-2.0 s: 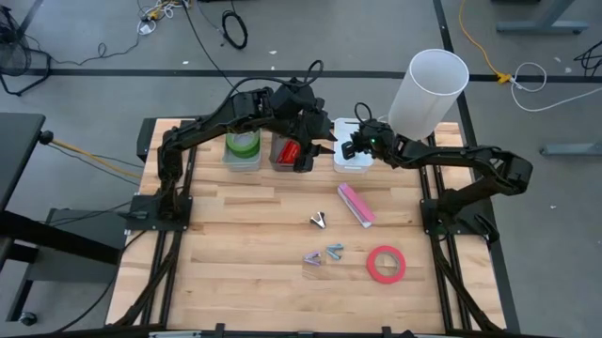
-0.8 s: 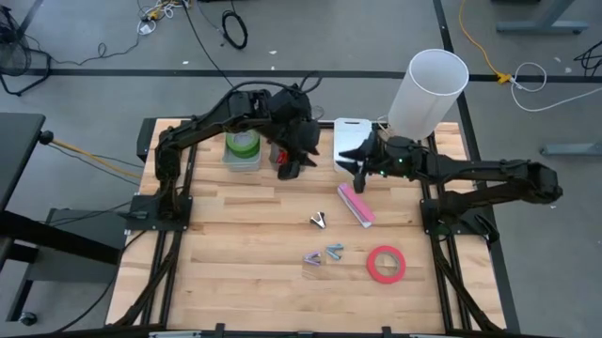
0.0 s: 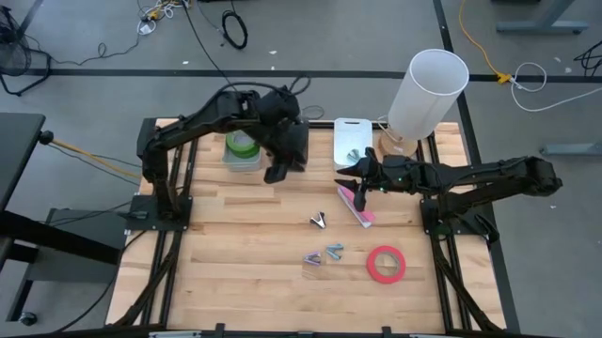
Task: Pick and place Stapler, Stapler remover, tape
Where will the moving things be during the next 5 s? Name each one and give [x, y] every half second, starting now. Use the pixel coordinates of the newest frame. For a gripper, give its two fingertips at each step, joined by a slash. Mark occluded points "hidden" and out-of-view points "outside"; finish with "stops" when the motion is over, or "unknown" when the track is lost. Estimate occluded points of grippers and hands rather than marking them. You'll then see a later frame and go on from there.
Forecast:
robot's left gripper: [304, 164]/[302, 170] [315, 189]/[314, 194] [315, 198]/[314, 203] [297, 193]/[296, 199] [292, 190]/[292, 195] [284, 176]/[284, 182] [272, 170]/[273, 176] stops
robot's right gripper: [335, 181]/[337, 173] [336, 190]/[337, 182] [338, 194]/[339, 186] [337, 196]/[339, 188] [332, 204]/[333, 197] [332, 197]/[334, 189] [337, 193]/[340, 185] [354, 200]/[360, 190] [354, 211]/[363, 197] stops

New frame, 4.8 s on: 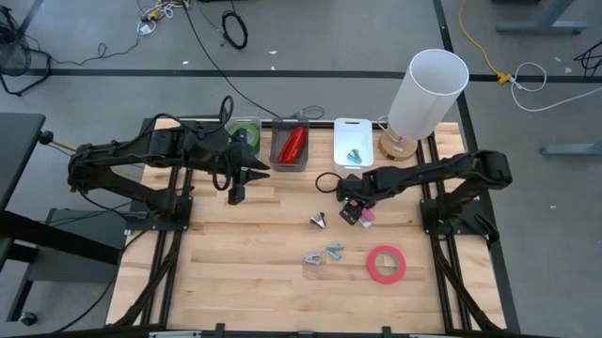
pink stapler: [356, 205] [356, 205] [356, 205] [351, 204] [327, 188] [310, 163] [300, 146] [293, 131] [294, 128] [288, 134] [283, 138]
robot's left gripper: [269, 169]/[269, 175] [269, 167]/[269, 173] [269, 167]/[269, 173] [269, 167]/[269, 173] [267, 165]/[268, 171] [260, 160]/[260, 166] stops
robot's right gripper: [352, 210]/[363, 198] [352, 209]/[362, 199] [353, 208]/[359, 201] [351, 208]/[357, 201] [325, 192]/[332, 186] [305, 164]/[312, 160] [297, 143]/[302, 141] [292, 133]/[298, 132] [295, 125]/[301, 125] [285, 131]/[291, 133] [285, 135]/[291, 138]

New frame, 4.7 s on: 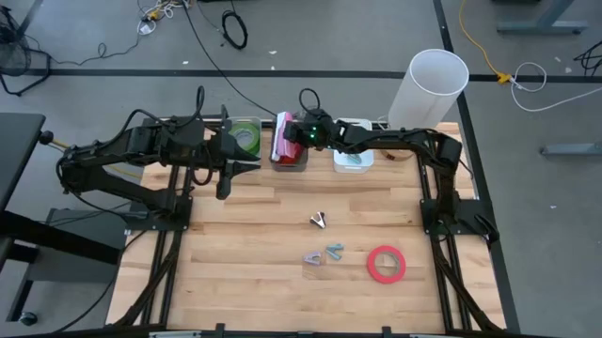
robot's right gripper: [284, 135]/[290, 138] [286, 133]/[292, 136] [286, 133]/[292, 137] [285, 131]/[295, 139] [276, 124]/[285, 130] [278, 126]/[286, 127] [289, 145]/[297, 141] [300, 177]/[308, 170] [314, 198]/[323, 190] [323, 217]/[331, 207] [322, 215]/[331, 209]

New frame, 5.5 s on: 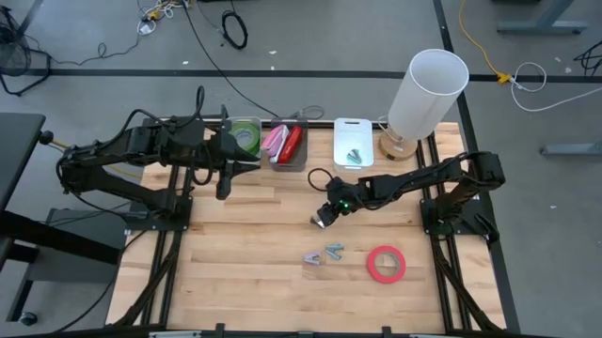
black staple remover: [319, 221] [319, 221] [319, 221] [319, 221] [319, 221] [319, 221] [319, 221] [319, 221] [318, 220] [326, 198] [334, 175]
robot's right gripper: [321, 213]/[329, 207] [320, 217]/[328, 211] [322, 216]/[327, 212] [323, 215]/[325, 213] [324, 214]/[324, 214] [322, 215]/[325, 213] [319, 217]/[328, 211] [320, 216]/[327, 211] [322, 214]/[324, 213] [321, 213]/[321, 213] [325, 183]/[325, 183]

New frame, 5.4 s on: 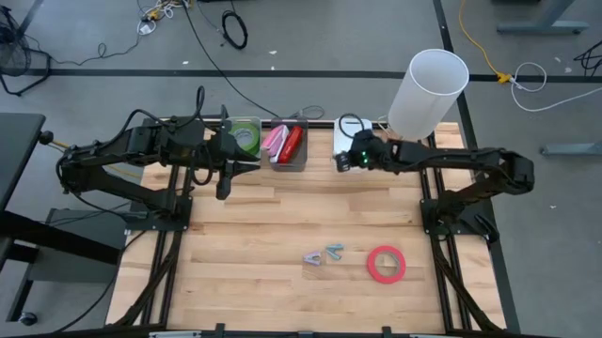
black staple remover: [340, 158] hidden hidden hidden hidden hidden [349, 147] stops
robot's right gripper: [346, 155]/[346, 155] [355, 136]/[355, 136] [354, 132]/[355, 132] [346, 134]/[353, 134] [333, 151]/[339, 148] [333, 201]/[336, 195] [341, 227]/[342, 220] [341, 242]/[341, 235] [340, 246]/[340, 238] stops

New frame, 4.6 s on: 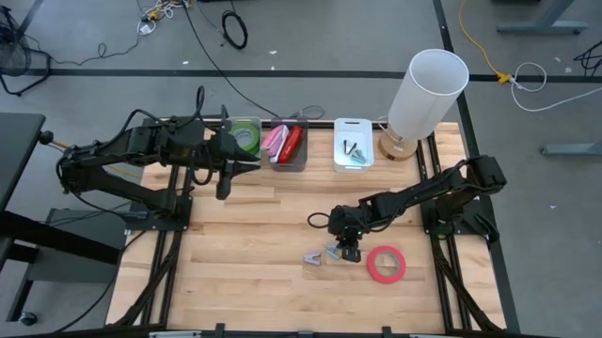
light blue staple remover: [334, 251] [334, 251] [335, 251] [325, 250] [313, 248] [298, 225] [291, 190] [298, 167] [319, 156] [319, 156] [312, 161]
robot's left gripper: [260, 160]/[260, 167] [260, 160]/[260, 167] [260, 160]/[260, 167] [260, 160]/[260, 166] [260, 160]/[260, 166] [261, 159]/[261, 165] [263, 159]/[263, 166] [275, 161]/[275, 167] [290, 156]/[290, 161] [298, 154]/[299, 163] [305, 155]/[306, 167]
robot's right gripper: [338, 248]/[338, 241] [337, 249]/[338, 242] [339, 246]/[339, 244] [339, 246]/[339, 246] [320, 243]/[320, 243] [306, 220]/[306, 220] [298, 185]/[298, 185] [304, 165]/[304, 165] [321, 154]/[320, 154] [321, 155]/[320, 154] [315, 158]/[315, 158]

